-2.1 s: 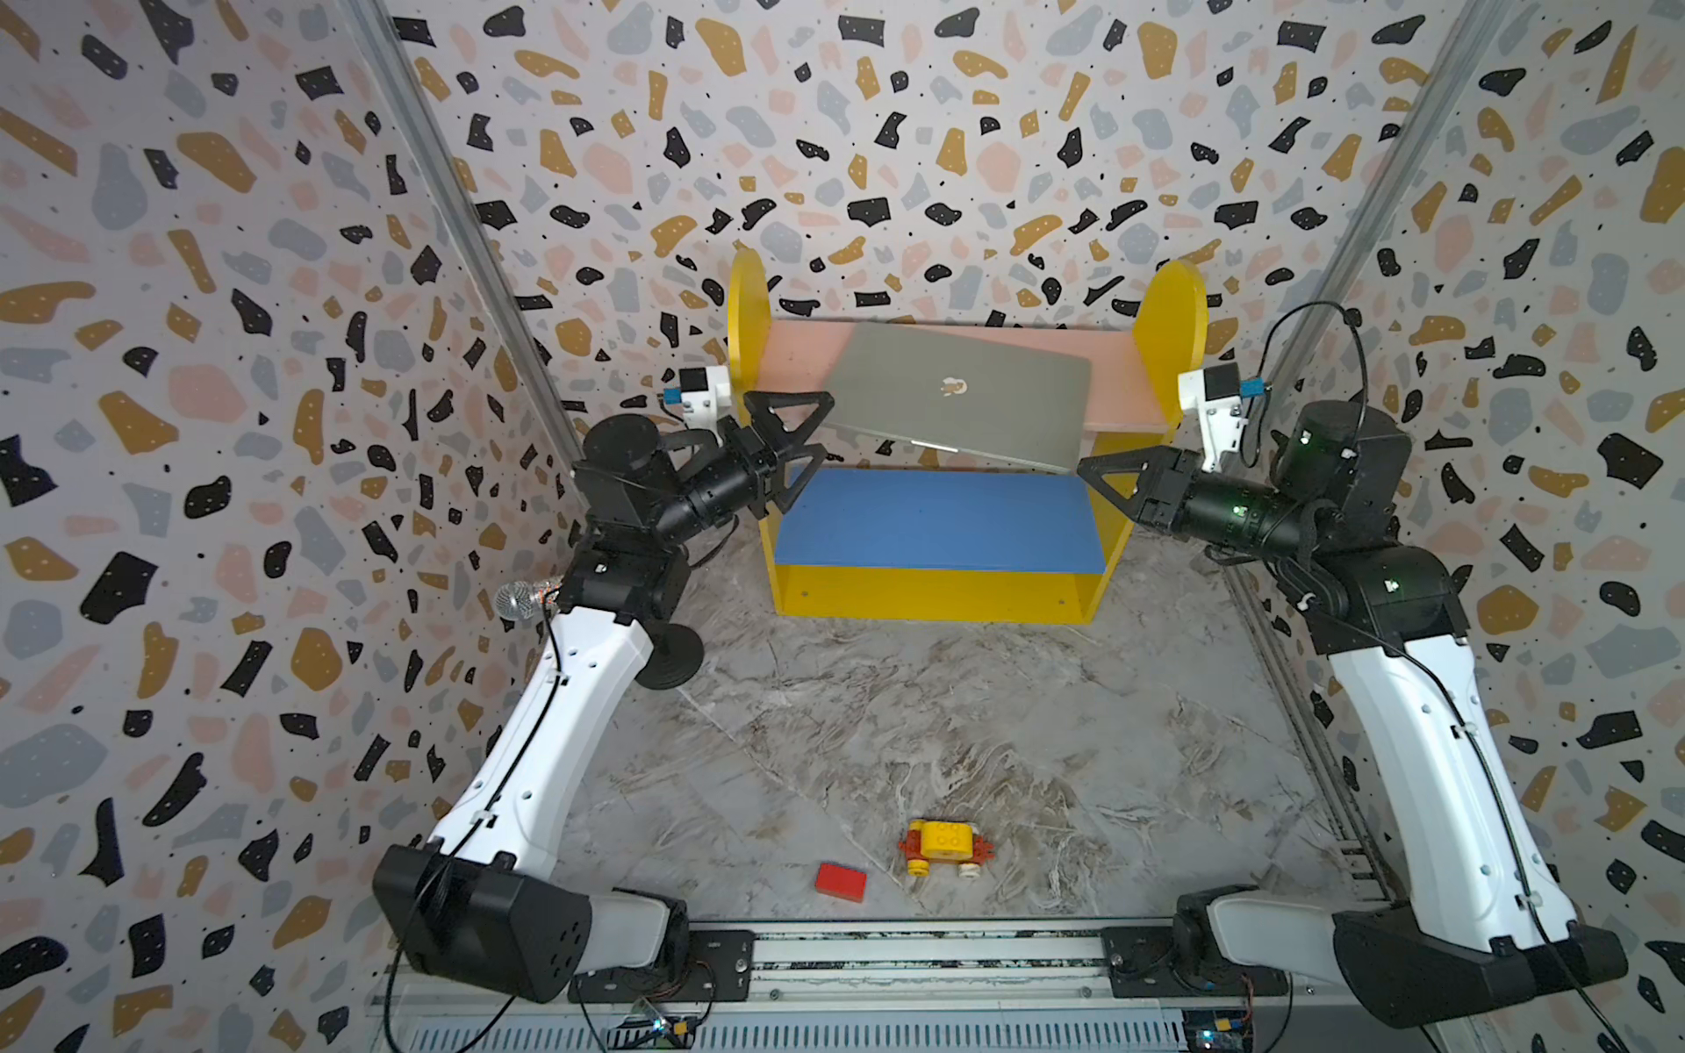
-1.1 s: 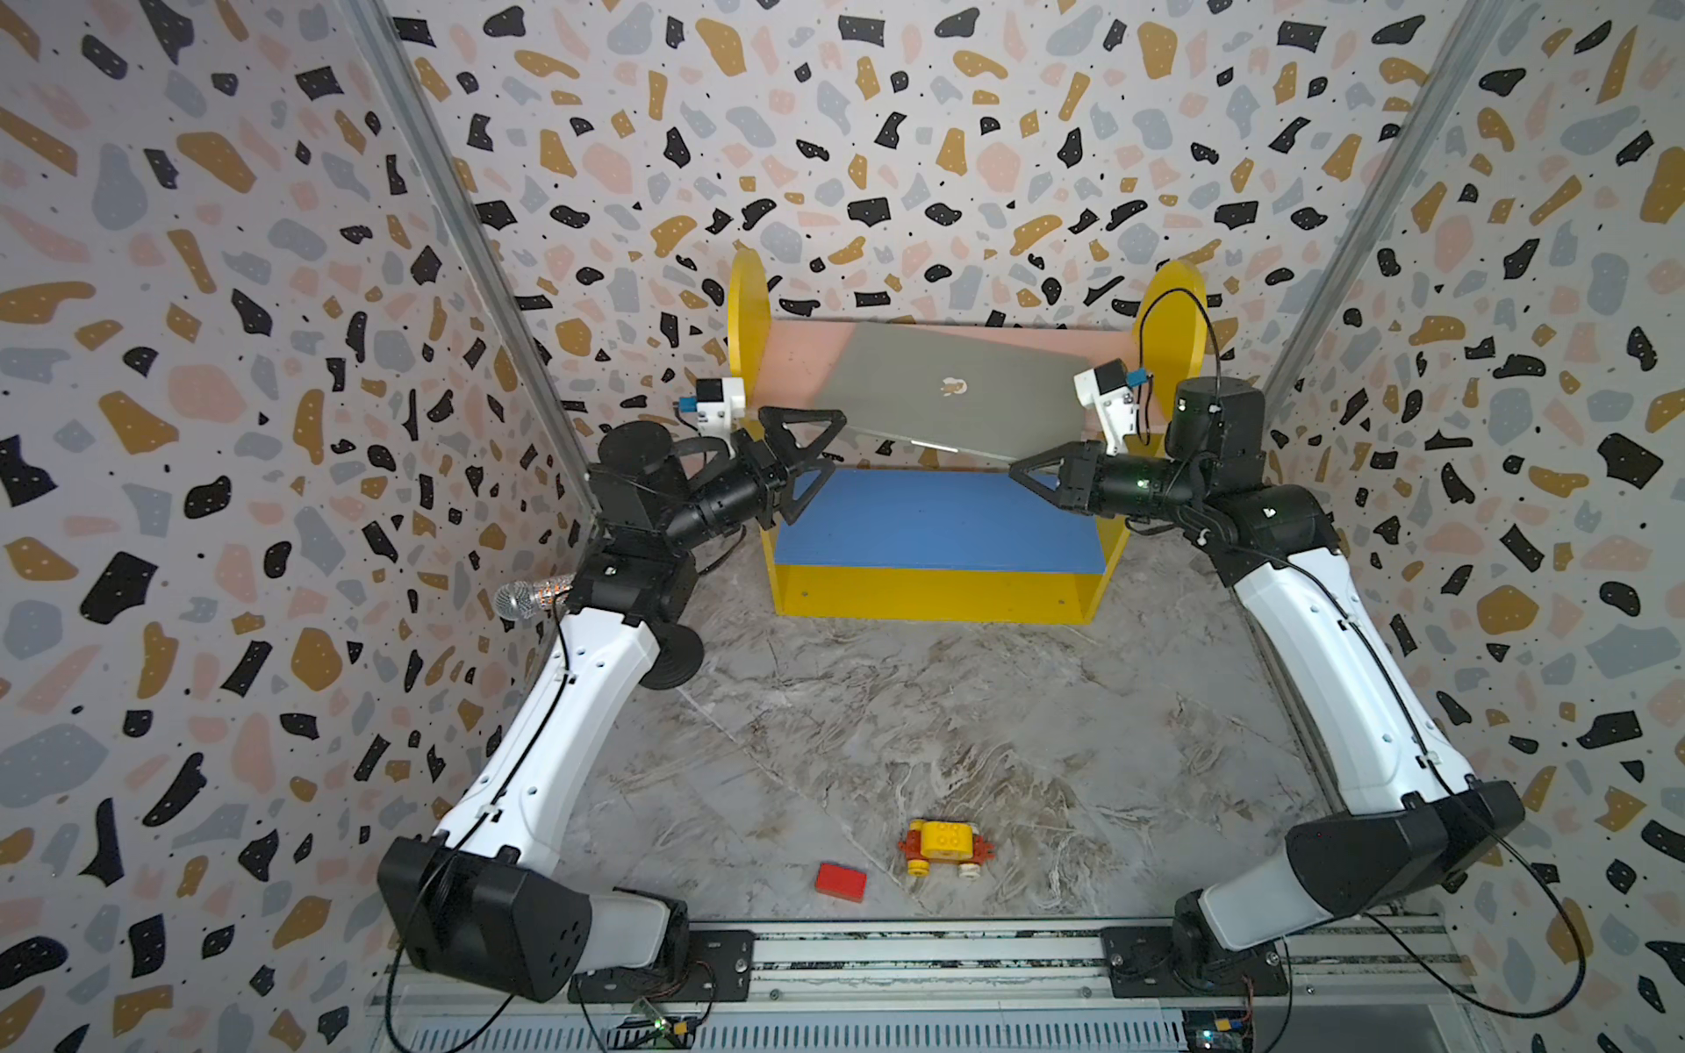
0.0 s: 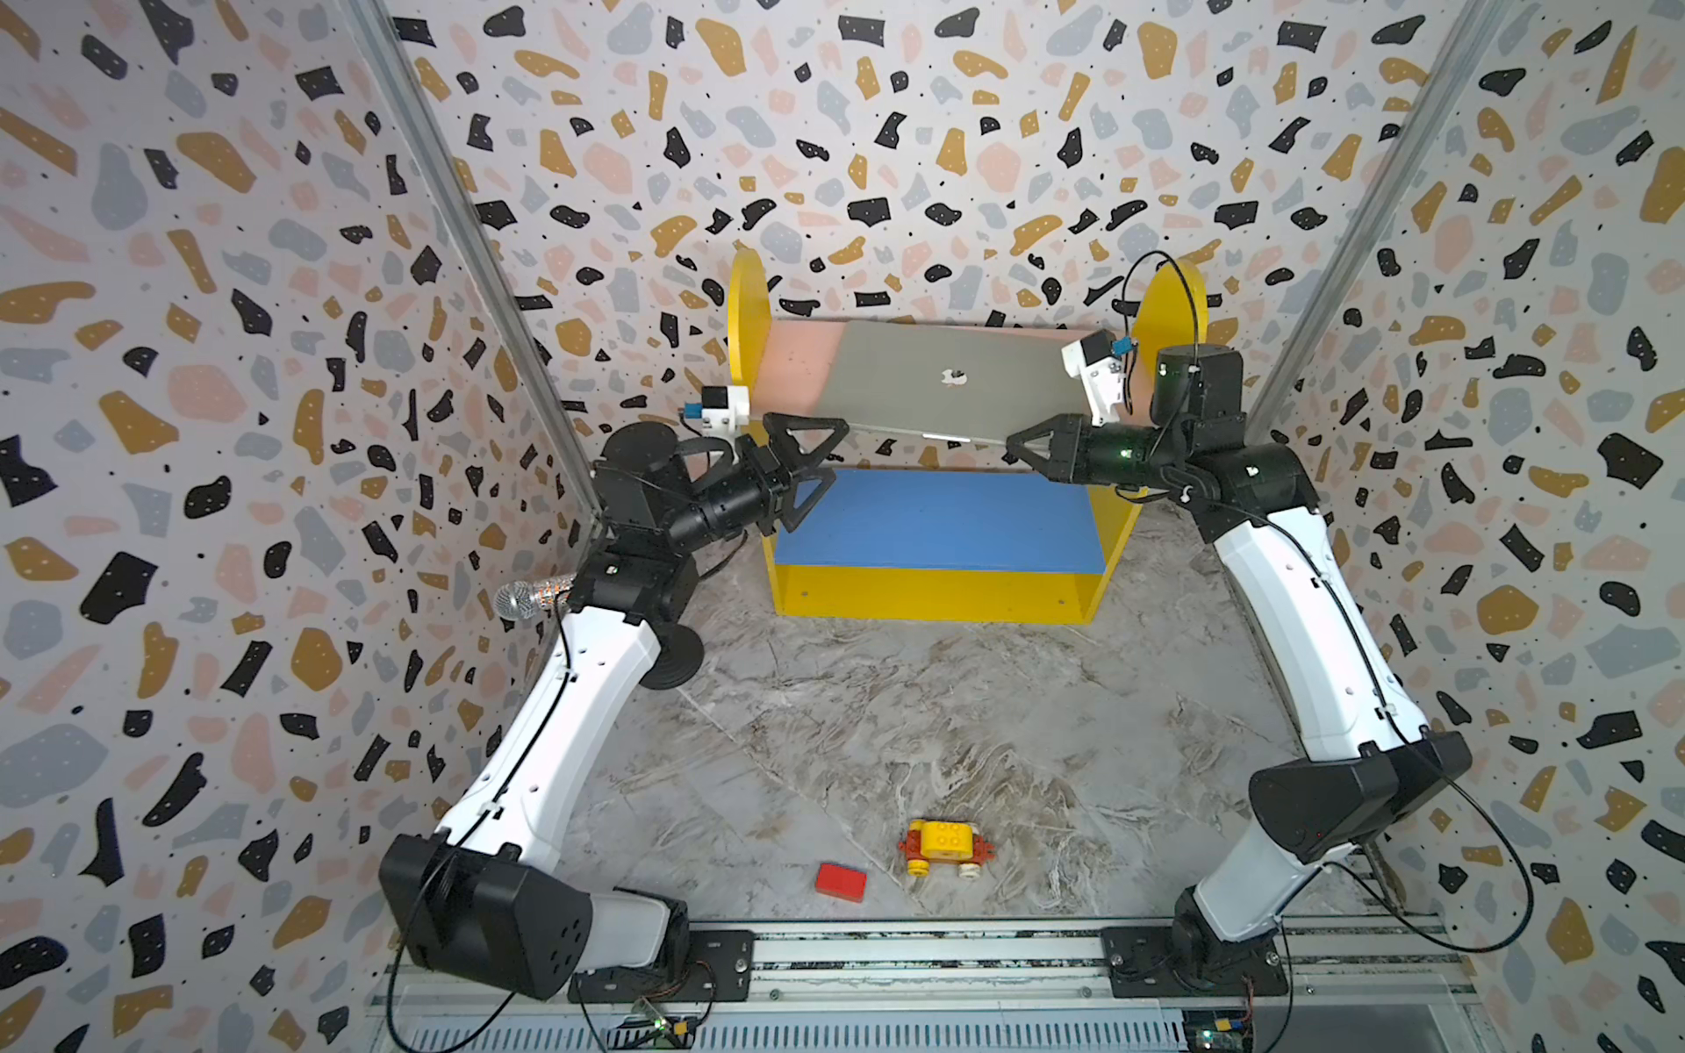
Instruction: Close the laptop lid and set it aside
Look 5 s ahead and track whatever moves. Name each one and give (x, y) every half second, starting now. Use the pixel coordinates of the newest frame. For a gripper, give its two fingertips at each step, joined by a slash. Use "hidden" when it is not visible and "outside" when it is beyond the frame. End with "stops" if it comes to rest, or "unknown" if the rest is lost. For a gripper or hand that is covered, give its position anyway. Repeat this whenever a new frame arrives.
robot's left gripper: (834, 473)/(847, 428) (843, 449)/(856, 403) (864, 432)/(879, 385) (870, 427)/(885, 380) (877, 429)/(892, 381) (877, 428)/(893, 381) (878, 419)/(893, 371) (882, 420)/(895, 377) (885, 411)/(898, 373) (888, 407)/(897, 385) (895, 412)/(896, 410)
robot's right gripper: (1009, 442)/(1013, 442) (1013, 429)/(1017, 430) (1017, 417)/(1020, 418) (1021, 407)/(1024, 408) (1014, 436)/(1017, 436) stops

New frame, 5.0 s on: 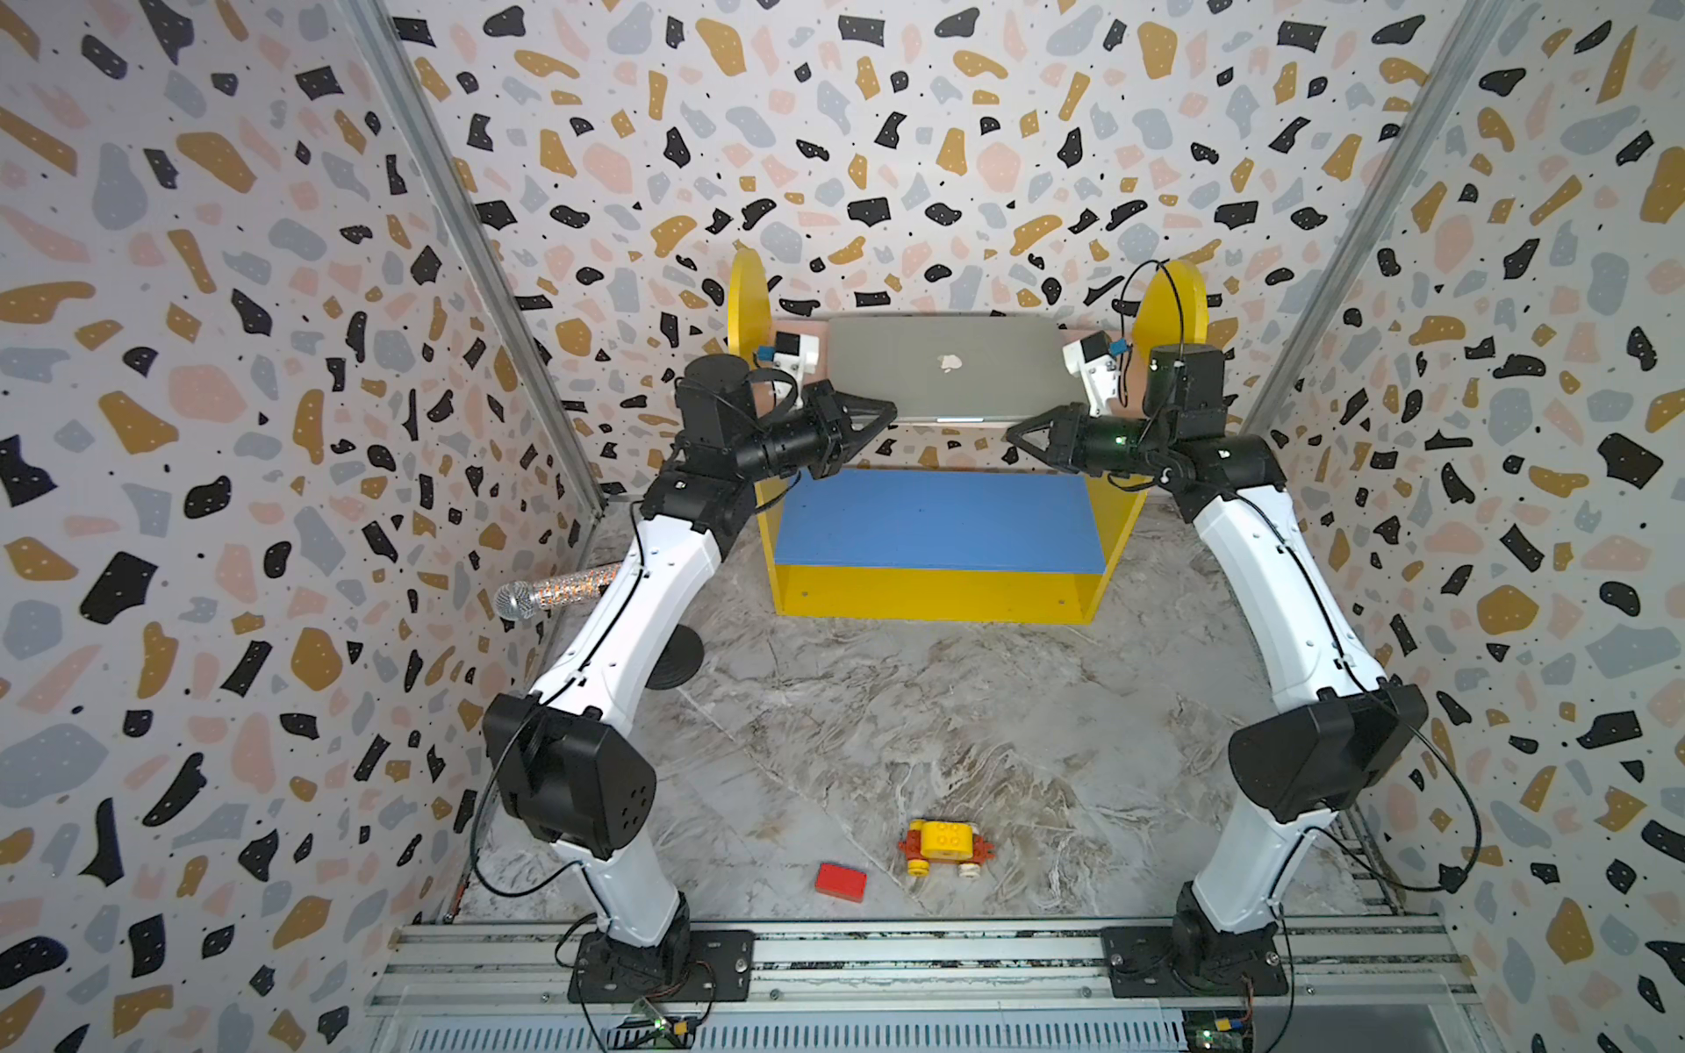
robot's left gripper: (895, 412)/(896, 410) (890, 416)/(891, 415) (886, 405)/(887, 404) (862, 436)/(864, 435) (850, 440)/(852, 440) (851, 426)/(853, 425) stops
robot's right gripper: (1007, 434)/(1009, 435) (1008, 433)/(1011, 434) (1008, 432)/(1010, 433) (1012, 439)/(1015, 440) (1014, 437)/(1016, 438) (1014, 437)/(1016, 438) (1014, 437)/(1016, 438) (1014, 437)/(1016, 438) (1017, 434)/(1019, 434) (1032, 436)/(1034, 437) (1050, 446)/(1053, 446)

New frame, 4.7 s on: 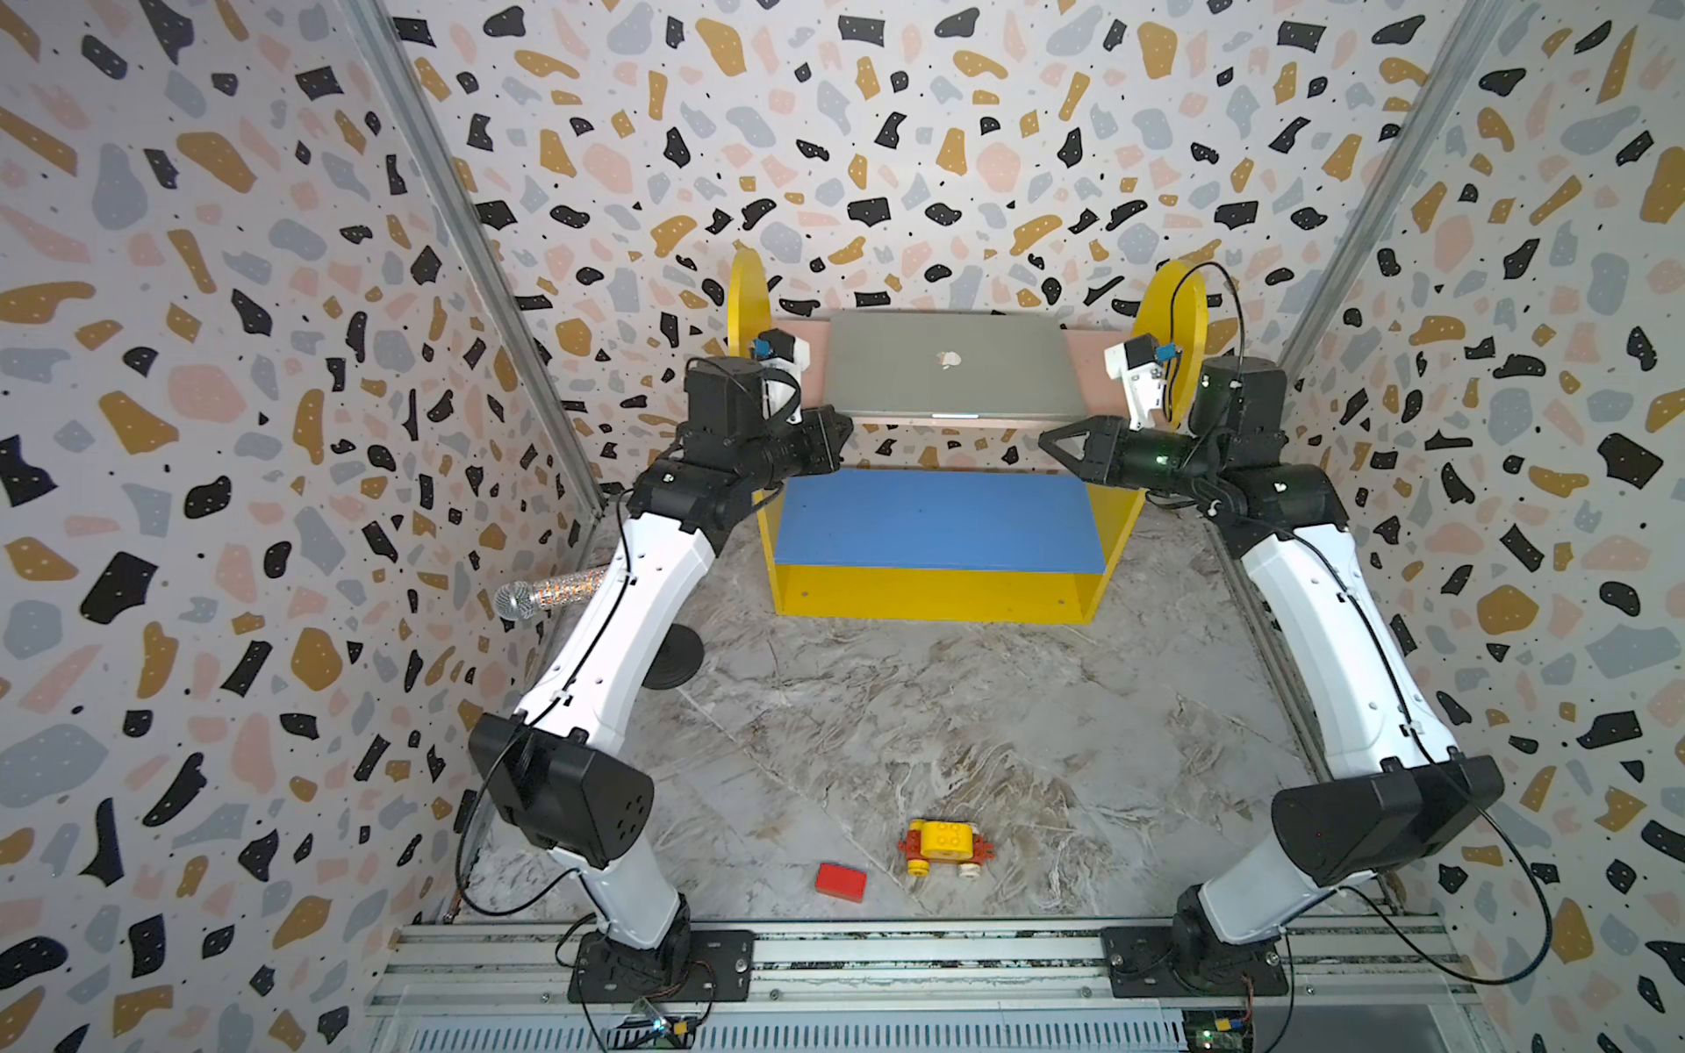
robot's left gripper: (849, 424)/(851, 424) (848, 424)/(851, 424) (846, 412)/(848, 412) (845, 409)/(848, 409) (844, 412)/(846, 412) (842, 412)/(845, 412) (841, 411)/(843, 410) (839, 406)/(841, 406) (832, 404)/(834, 403) (790, 440)/(817, 437) (743, 533)/(812, 536)
robot's right gripper: (1040, 439)/(1043, 440) (1051, 448)/(1054, 449) (1053, 449)/(1055, 450) (1053, 448)/(1056, 449) (1054, 448)/(1056, 449) (1053, 451)/(1056, 452) (1054, 451)/(1056, 451) (1054, 451)/(1056, 452) (1062, 456)/(1065, 457) (1071, 544)/(1106, 546) (1070, 627)/(1133, 615)

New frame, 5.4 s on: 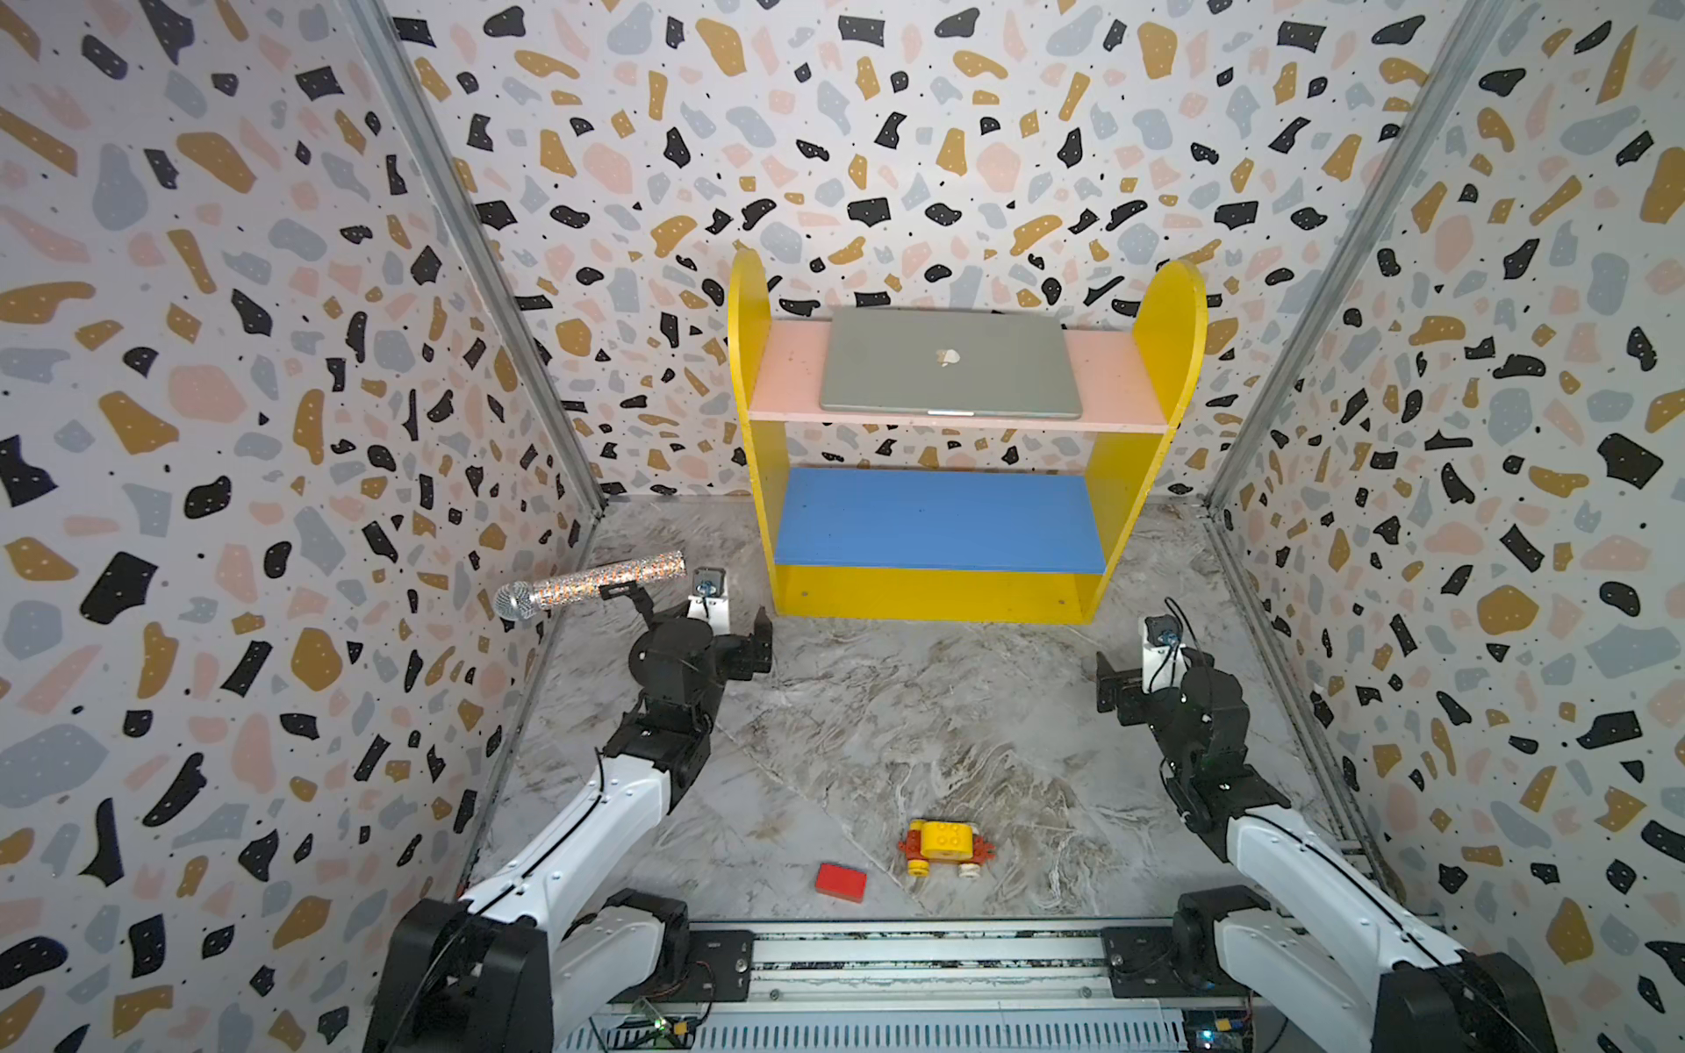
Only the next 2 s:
robot's left gripper: (687, 606)/(760, 611) (664, 630)/(735, 629) (671, 670)/(738, 668) stops

